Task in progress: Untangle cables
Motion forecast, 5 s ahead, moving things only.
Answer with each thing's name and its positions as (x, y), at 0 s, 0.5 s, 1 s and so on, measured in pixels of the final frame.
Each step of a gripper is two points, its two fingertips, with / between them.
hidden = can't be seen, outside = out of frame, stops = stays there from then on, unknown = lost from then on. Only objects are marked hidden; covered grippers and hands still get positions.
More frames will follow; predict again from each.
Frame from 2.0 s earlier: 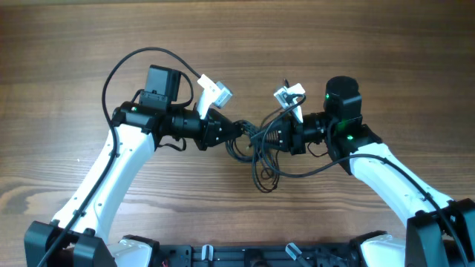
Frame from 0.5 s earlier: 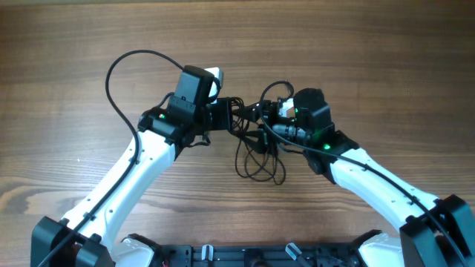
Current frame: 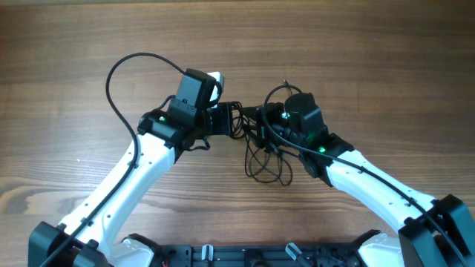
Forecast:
thin black USB cable: (256, 141) (260, 141) (219, 119) (228, 127) (232, 132) (229, 133) (222, 131) (215, 130) (215, 130) (215, 130) (208, 123)
thick black cable: (263, 135) (266, 135) (256, 111) (259, 117) (262, 116) (261, 115) (257, 115) (252, 115) stops
thin black cable with silver plug: (267, 152) (271, 148) (249, 120) (249, 127) (251, 128) (253, 126) (255, 122) (256, 119) stops
robot's left gripper: (229, 117)/(229, 117) (248, 123)/(248, 123) (184, 105)/(184, 105) (220, 100)/(220, 100) (235, 112)/(235, 112) (164, 116)/(165, 116) (192, 98)/(199, 97) (218, 126)/(230, 114) (225, 130)/(234, 120) (219, 132)/(234, 115) (225, 135)/(232, 120)
robot's right gripper: (243, 110)/(244, 124) (246, 105)/(247, 106) (302, 103)/(306, 108) (253, 113)/(269, 114) (242, 116)/(242, 116) (298, 88)/(298, 88) (326, 94)/(342, 105) (323, 104)/(341, 116) (323, 107)/(340, 120) stops

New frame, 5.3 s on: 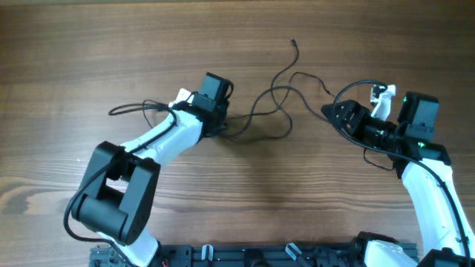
thin black USB cable: (204, 119) (228, 116) (241, 121) (241, 135) (243, 128) (248, 128) (251, 133) (251, 133) (251, 134) (251, 136) (260, 139)
thick black cable: (252, 115) (262, 110) (266, 114) (264, 128) (271, 129) (274, 137) (273, 145) (273, 145) (273, 145) (273, 145) (281, 147)
thin black cable with silver plug: (256, 116) (266, 118) (271, 125) (271, 139) (275, 131) (290, 124) (298, 125) (298, 125) (297, 126) (293, 131) (301, 135)
robot's left gripper: (217, 113)/(217, 113) (243, 80)/(243, 80) (257, 122)/(257, 122) (241, 115)/(241, 115) (235, 112)/(235, 112) (131, 74)/(131, 74) (112, 77)/(119, 68) (220, 117)/(244, 126) (231, 136)/(232, 136) (237, 115)/(237, 115) (183, 96)/(183, 96)
robot's right gripper: (323, 109)/(341, 122) (320, 113)/(339, 121) (272, 100)/(286, 92) (253, 123)/(257, 112) (249, 116)/(249, 116) (321, 109)/(322, 109) (340, 111)/(354, 130) (357, 96)/(377, 110) (347, 107)/(367, 123) (273, 109)/(297, 99) (322, 122)/(323, 122)

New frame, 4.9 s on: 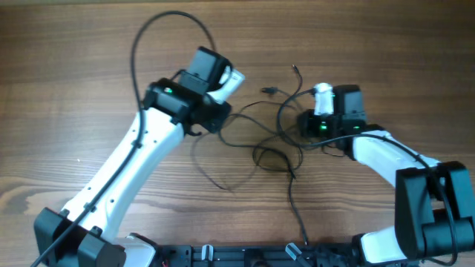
thin black USB cable: (251, 141) (297, 130) (297, 130) (280, 119) (252, 100) (248, 111) (255, 114) (237, 92) (237, 89) (232, 92) (232, 96)
thick black cable: (275, 146) (304, 148) (304, 148) (302, 148) (299, 148) (296, 148) (295, 148) (295, 143) (296, 135) (298, 130) (298, 130)
thin black cable with silver plug: (293, 133) (330, 142) (330, 142) (317, 138) (294, 131) (285, 124) (283, 125) (281, 125) stops
robot's left gripper: (211, 107)/(211, 107) (176, 77)/(193, 78) (267, 110)/(282, 129) (272, 105)/(272, 105) (207, 38)/(207, 38) (208, 49)/(208, 49) (251, 83)/(251, 83) (209, 51)/(209, 51) (198, 55)/(198, 55) (202, 57)/(202, 57) (213, 66)/(213, 66)
robot's right gripper: (301, 118)/(302, 118) (329, 120)/(349, 130) (341, 107)/(368, 115) (339, 117)/(364, 129) (277, 121)/(303, 120) (267, 124)/(267, 124) (264, 111)/(291, 100) (266, 145)/(269, 143) (300, 78)/(301, 78) (345, 69)/(346, 69) (243, 112)/(256, 81)

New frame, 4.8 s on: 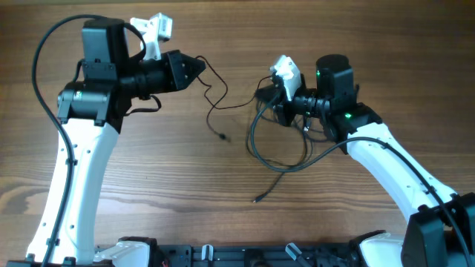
thin black USB cable: (226, 96) (241, 96) (233, 99) (355, 73) (461, 129) (456, 115) (455, 114) (457, 118) (463, 139) (450, 119) (450, 119)
robot's left gripper: (204, 65)/(204, 65) (224, 70)/(224, 70) (220, 65)/(220, 65) (171, 81)/(187, 50) (162, 93)/(181, 60) stops
robot's right gripper: (256, 95)/(258, 92) (237, 106)/(249, 73) (216, 113)/(216, 112) (352, 51)/(352, 51) outside outside outside outside outside outside (304, 83)/(330, 75)

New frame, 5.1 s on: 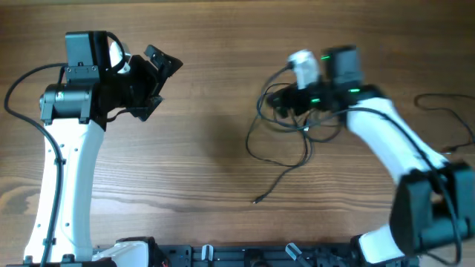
thick black cable: (301, 130) (301, 130) (301, 130) (295, 121) (291, 120) (287, 125) (286, 122) (286, 122) (280, 122) (234, 122) (237, 122)
thin black cable with silver plug: (279, 125) (279, 125) (278, 125) (293, 67) (300, 84) (280, 138) (266, 159) (265, 159) (261, 142) (236, 122) (260, 111)
robot's right gripper: (271, 99)/(293, 87) (246, 119)/(258, 120) (244, 117)/(245, 117) (308, 13)/(308, 13) (327, 39)/(327, 39) (279, 123)/(279, 123) (270, 147)/(275, 146) (264, 171)/(284, 164) (259, 155)/(259, 155) (220, 115)/(220, 114) (324, 75)/(324, 76)

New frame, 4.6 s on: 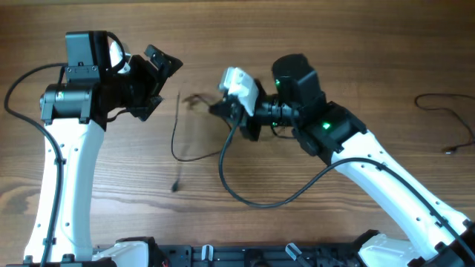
thick black cable: (223, 122) (241, 122) (245, 122) (245, 122) (245, 122) (245, 122) (249, 122) (256, 122) (263, 122) stops
thin black cable with silver plug: (230, 119) (267, 109) (268, 108) (263, 108) (263, 108) (263, 108) (272, 105) (286, 101) (301, 96) (300, 130) (299, 118)
robot's right gripper: (212, 107)/(212, 107) (347, 82)/(347, 83) (292, 82)/(294, 81) (255, 112)/(272, 109) (257, 107)/(278, 115) (260, 115)/(268, 119) (266, 119)/(266, 120) (298, 71)/(299, 71) (312, 76)/(331, 74) (298, 105)/(328, 101) (247, 111)/(247, 111)

